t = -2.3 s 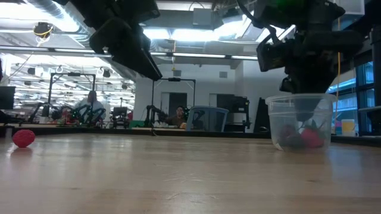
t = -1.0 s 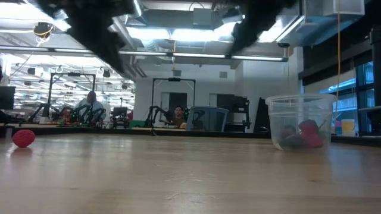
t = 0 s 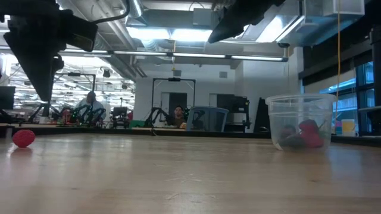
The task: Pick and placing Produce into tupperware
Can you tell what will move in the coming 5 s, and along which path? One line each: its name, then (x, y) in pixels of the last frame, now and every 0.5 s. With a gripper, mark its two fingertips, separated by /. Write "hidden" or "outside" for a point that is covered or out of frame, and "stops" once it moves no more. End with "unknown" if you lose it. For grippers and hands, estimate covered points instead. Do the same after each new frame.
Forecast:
red raspberry: (23, 139) (23, 139) (23, 139) (23, 139) (60, 115) (98, 91) (133, 69) (158, 51) (170, 43) (171, 42) (173, 42)
robot's left gripper: (48, 101)/(45, 96) (52, 102)/(51, 96) (33, 132)/(28, 132) (27, 148)/(20, 153) (27, 149)/(23, 152) (58, 135)/(53, 137) (138, 68)/(138, 73) (168, 45)/(169, 49) (173, 40)/(174, 44) (174, 38)/(175, 42) (172, 40)/(173, 44)
robot's right gripper: (215, 34)/(210, 41) (215, 34)/(210, 41) (214, 36)/(209, 42) (214, 36)/(209, 42) (214, 36)/(209, 42) (213, 35)/(209, 43) (192, 18)/(193, 29) (174, 25)/(178, 37) (164, 36)/(169, 47) (164, 38)/(167, 45) (168, 42)/(170, 48)

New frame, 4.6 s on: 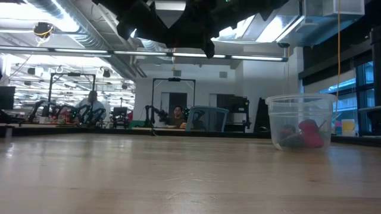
red raspberry: (171, 42) (173, 42) (186, 48) (206, 55) (259, 67) (299, 85) (299, 112) (297, 126) (296, 127) stops
robot's left gripper: (174, 38)/(175, 41) (172, 40)/(173, 44) (176, 37)/(177, 40) (169, 31)/(170, 35) (125, 57)/(126, 57) (124, 60)/(125, 59) (124, 61)/(125, 59) (124, 61)/(125, 59) (121, 62)/(121, 59) (79, 79)/(72, 72) outside
robot's right gripper: (164, 38)/(167, 45) (170, 42)/(172, 48) (171, 43)/(174, 49) (192, 48)/(194, 53) (272, 80)/(274, 83) (295, 94)/(296, 97) (297, 118)/(298, 120) (291, 125)/(293, 128) (294, 111)/(297, 115) (221, 59)/(225, 63) (205, 51)/(208, 57)

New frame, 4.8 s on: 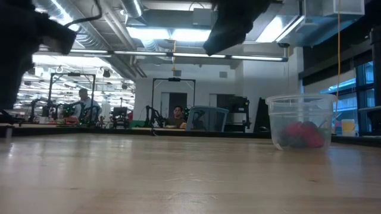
red cherry with stem: hidden hidden hidden hidden (95, 85) (145, 31) (155, 27) (165, 24) (168, 17) stops
robot's left gripper: (13, 104)/(11, 101) outside outside outside (105, 95)/(105, 97) (149, 33)/(150, 35) (169, 17)/(169, 16) (175, 28)/(174, 27) (173, 20)/(172, 19) stops
robot's right gripper: (205, 48)/(208, 54) (204, 51)/(208, 57) (204, 51)/(207, 57) (204, 51)/(207, 57) (199, 39)/(200, 47) (179, 40)/(179, 43) (166, 39)/(167, 41) (169, 43)/(169, 44) (161, 28)/(163, 32) (160, 27)/(161, 29) (162, 30)/(162, 30)

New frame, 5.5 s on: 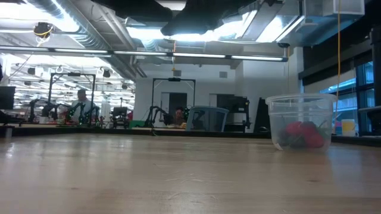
red cherry with stem: (168, 16) (201, 48) (255, 74) (278, 79) (282, 89) (286, 99) (288, 107) (284, 120) (282, 125) stops
robot's left gripper: (173, 19)/(171, 16) (162, 28)/(162, 27) (148, 58)/(149, 57) (147, 60)/(148, 60) (147, 60)/(148, 60) (147, 60)/(148, 60) (147, 60)/(148, 60) (147, 60)/(148, 60) (146, 61)/(147, 61) (137, 72)/(137, 71) (138, 76)/(143, 73)
robot's right gripper: (163, 32)/(163, 32) (194, 69)/(194, 69) (271, 85)/(271, 85) (300, 102)/(300, 102) (303, 119)/(303, 119) (303, 119)/(303, 119) (305, 124)/(305, 124) (304, 124)/(303, 124) (288, 91)/(286, 92) (245, 83)/(243, 83) (236, 68)/(236, 71)

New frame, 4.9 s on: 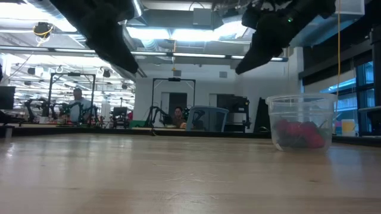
dark cherry with stem: (150, 132) (150, 132) (150, 132) (150, 132) (150, 132) (152, 132) (164, 102) (187, 61) (206, 33) (207, 30) (208, 28)
robot's left gripper: (136, 72)/(138, 70) (148, 75)/(157, 72) (156, 102)/(166, 101) (148, 130)/(158, 130) (148, 134)/(159, 134) (151, 134)/(156, 134) (159, 114)/(163, 114) (192, 44)/(195, 41) (214, 30)/(217, 27) (214, 29)/(216, 26) (211, 32)/(213, 30)
robot's right gripper: (236, 72)/(236, 74) (230, 67)/(230, 69) (229, 73)/(230, 75) (230, 77)/(231, 79) (230, 78)/(231, 79) (230, 78)/(231, 79) (230, 77)/(231, 79) (217, 57)/(219, 61) (209, 48)/(210, 52) (199, 56)/(200, 59) (195, 37)/(195, 42)

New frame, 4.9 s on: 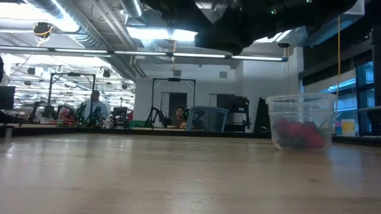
dark cherry with stem: (208, 29) (208, 27) (209, 27) (208, 30) (207, 32) (233, 46) (276, 64) (288, 81) (289, 96) (290, 112) (291, 118)
robot's left gripper: (211, 32)/(213, 30) (211, 31)/(213, 29) (211, 30)/(213, 29) (211, 31)/(213, 29) (210, 29)/(214, 25) (178, 18)/(182, 11) (155, 54)/(159, 50) (144, 64)/(147, 59) (143, 66)/(146, 61) stops
robot's right gripper: (194, 39)/(195, 43) (194, 36)/(195, 41) (195, 38)/(195, 40) (195, 40)/(195, 40) (196, 43)/(196, 43) (223, 68)/(223, 68) (299, 73)/(299, 73) (309, 93)/(309, 93) (313, 112)/(313, 112) (308, 114)/(308, 114) (308, 127)/(308, 127)

